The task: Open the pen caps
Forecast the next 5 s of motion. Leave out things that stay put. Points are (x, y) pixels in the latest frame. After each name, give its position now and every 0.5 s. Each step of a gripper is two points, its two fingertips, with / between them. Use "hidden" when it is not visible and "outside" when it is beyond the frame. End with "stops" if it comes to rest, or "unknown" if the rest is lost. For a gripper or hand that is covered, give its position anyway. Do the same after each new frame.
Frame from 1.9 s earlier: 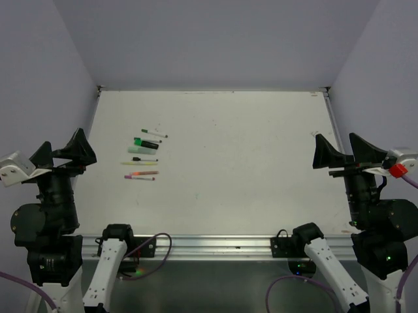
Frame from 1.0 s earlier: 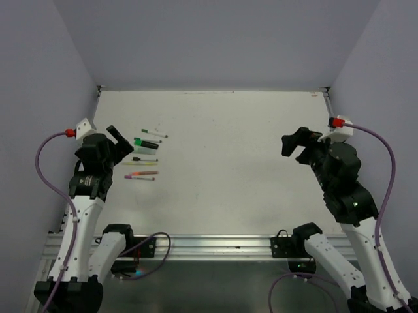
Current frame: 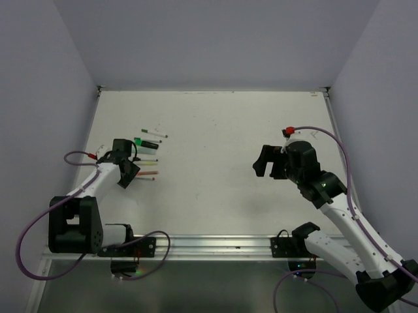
white marker with pink end: (141, 178) (141, 177) (141, 178) (139, 189) (146, 172) (173, 160) (190, 153) (193, 152) (196, 155) (196, 157) (198, 158)
pink pen cap: hidden hidden hidden hidden (137, 156) (167, 145) (187, 137) (190, 135) (192, 138) (192, 141) (195, 142)
robot's left gripper: (127, 183)/(133, 175) (128, 183)/(134, 175) (128, 181)/(131, 177) (129, 184)/(130, 183) (136, 160)/(137, 159) (174, 143)/(175, 143) (186, 139)/(187, 139) (190, 139)/(190, 139) (185, 137)/(194, 138) (195, 140)/(197, 141) (198, 142)/(199, 142)
robot's right gripper: (254, 165)/(276, 165) (254, 165)/(277, 165) (255, 164)/(277, 164) (252, 165)/(274, 164) (238, 169)/(256, 166) (207, 167)/(221, 162) (189, 160)/(199, 155) (190, 158)/(192, 157) (194, 162)/(196, 161) (194, 163)/(196, 162) (197, 166)/(199, 165)

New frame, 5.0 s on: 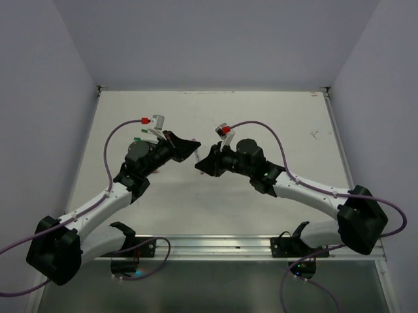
white marker with pink end: (198, 158) (207, 161) (211, 180) (216, 189) (240, 160) (267, 144) (279, 142) stops
pink pen cap: (194, 142) (203, 142) (196, 110) (193, 93) hidden hidden (194, 140) stops
robot's left gripper: (197, 141)/(198, 141) (206, 142)/(207, 142) (210, 133)/(211, 133) (193, 88)/(195, 88) (200, 105)/(202, 104) (194, 133)/(196, 133) (191, 140)/(194, 140) (186, 140)/(197, 140) (170, 126)/(192, 122) (130, 168)/(146, 153) (132, 177)/(140, 162)
robot's right gripper: (196, 165)/(197, 164) (205, 168)/(207, 167) (210, 169)/(212, 168) (216, 197)/(217, 196) (230, 170)/(232, 169) (268, 140)/(270, 140) (279, 148)/(281, 148) (276, 146)/(285, 147) (275, 119)/(297, 122) (259, 125)/(281, 126) (250, 133)/(271, 132)

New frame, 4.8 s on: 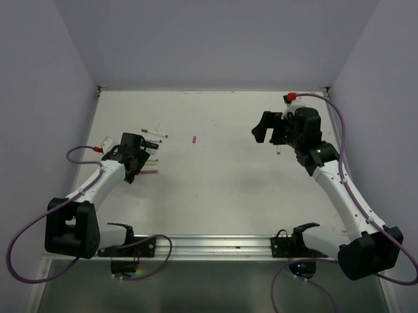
orange highlighter pen: (145, 172) (144, 175) (144, 177) (152, 172) (168, 161) (192, 151) (195, 152) (197, 153) (198, 154) (199, 155) (203, 154)
robot's left gripper: (132, 175)/(143, 159) (133, 179)/(138, 168) (133, 177)/(136, 171) (136, 178)/(137, 177) (162, 151)/(163, 150) (188, 139)/(189, 139) (192, 140)/(193, 140) (191, 141)/(196, 141) (196, 139)/(200, 140) (198, 140)/(199, 140) (202, 139)/(203, 139)
robot's right gripper: (253, 130)/(274, 130) (247, 135)/(269, 132) (247, 135)/(269, 132) (240, 140)/(261, 135) (211, 167)/(226, 157) (193, 171)/(206, 162) (192, 161)/(198, 157) (196, 161)/(197, 160) (198, 162)/(199, 162) (198, 163)/(200, 162) (204, 164)/(205, 163)

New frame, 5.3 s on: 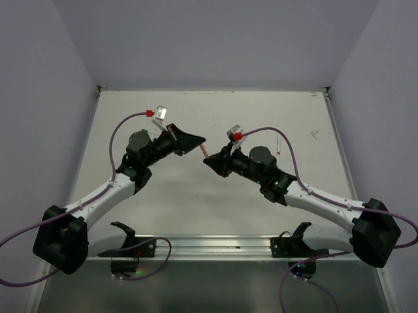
orange highlighter pen: (205, 153) (216, 188) (229, 156) hidden (271, 140) (272, 141) (272, 142) (272, 142) (271, 143) stops
translucent orange pen cap: hidden (148, 83) (176, 100) (200, 126) (199, 134) (197, 139) stops
robot's left gripper: (202, 136)/(202, 136) (146, 78)/(146, 77) (174, 94)/(175, 94) (200, 124)/(200, 124) (198, 136)/(199, 136) (197, 138)/(198, 138) (196, 140)/(198, 140) (195, 140)/(199, 140) (195, 140)/(199, 140) (189, 128)/(198, 126) (146, 158)/(165, 149)
robot's right gripper: (205, 162)/(206, 161) (219, 194)/(220, 192) (227, 164)/(229, 163) (259, 145)/(261, 145) (271, 145)/(272, 146) (272, 148)/(273, 148) (273, 147)/(274, 147) (271, 146)/(274, 147) (269, 146)/(274, 147) (267, 124)/(284, 126) (261, 125)/(283, 126)

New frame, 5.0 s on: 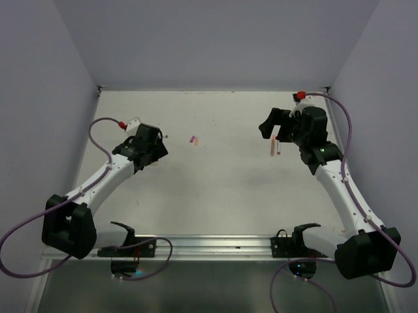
yellow highlighter pen: (141, 163) (141, 163) (141, 163) (140, 167) (142, 176) (149, 180) (179, 161) (190, 158) (194, 160) stops
translucent yellowish pen cap: hidden hidden (125, 163) (125, 164) (129, 169) (139, 168) (171, 143) (184, 140) (187, 141) stops
robot's left gripper: (142, 161)/(160, 151) (118, 175)/(128, 160) (120, 163)/(126, 153) (123, 165)/(128, 157) (126, 169)/(127, 167) (135, 171)/(135, 171) (174, 145)/(174, 145) (185, 145)/(185, 145) (184, 144)/(188, 144) (188, 143)/(193, 143) (192, 144)/(192, 144)
robot's right gripper: (260, 126)/(282, 127) (246, 134)/(267, 132) (244, 137)/(266, 133) (244, 138)/(266, 135) (244, 138)/(266, 135) (224, 151)/(242, 143) (196, 175)/(210, 163) (186, 171)/(197, 163) (191, 167)/(192, 166) (194, 168)/(195, 167) (194, 169)/(195, 168)

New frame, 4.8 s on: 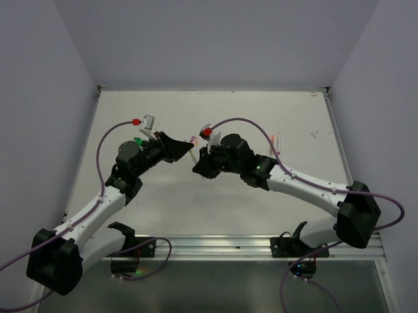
yellow highlighter pen: (196, 161) (198, 161) (204, 167) (217, 177) (242, 145) (263, 138) (267, 139) (268, 142) stops
translucent yellowish pen cap: (187, 143) (189, 143) (180, 130) (159, 104) (187, 121) (199, 132) (200, 138) (199, 141) stops
robot's left gripper: (190, 144)/(192, 144) (192, 144)/(192, 144) (189, 134)/(190, 134) (163, 102)/(164, 102) (185, 120)/(186, 120) (197, 133)/(198, 133) (200, 138)/(201, 138) (198, 142)/(199, 142) (195, 142)/(200, 142) (191, 137)/(204, 136) (169, 133)/(190, 128)
robot's right gripper: (194, 168)/(195, 168) (195, 169)/(196, 168) (201, 169)/(202, 168) (216, 187)/(217, 186) (240, 154)/(242, 154) (261, 142)/(263, 142) (267, 142)/(268, 143) (267, 146)/(268, 146) (267, 146)/(271, 146) (266, 138)/(277, 140) (270, 114)/(294, 118)

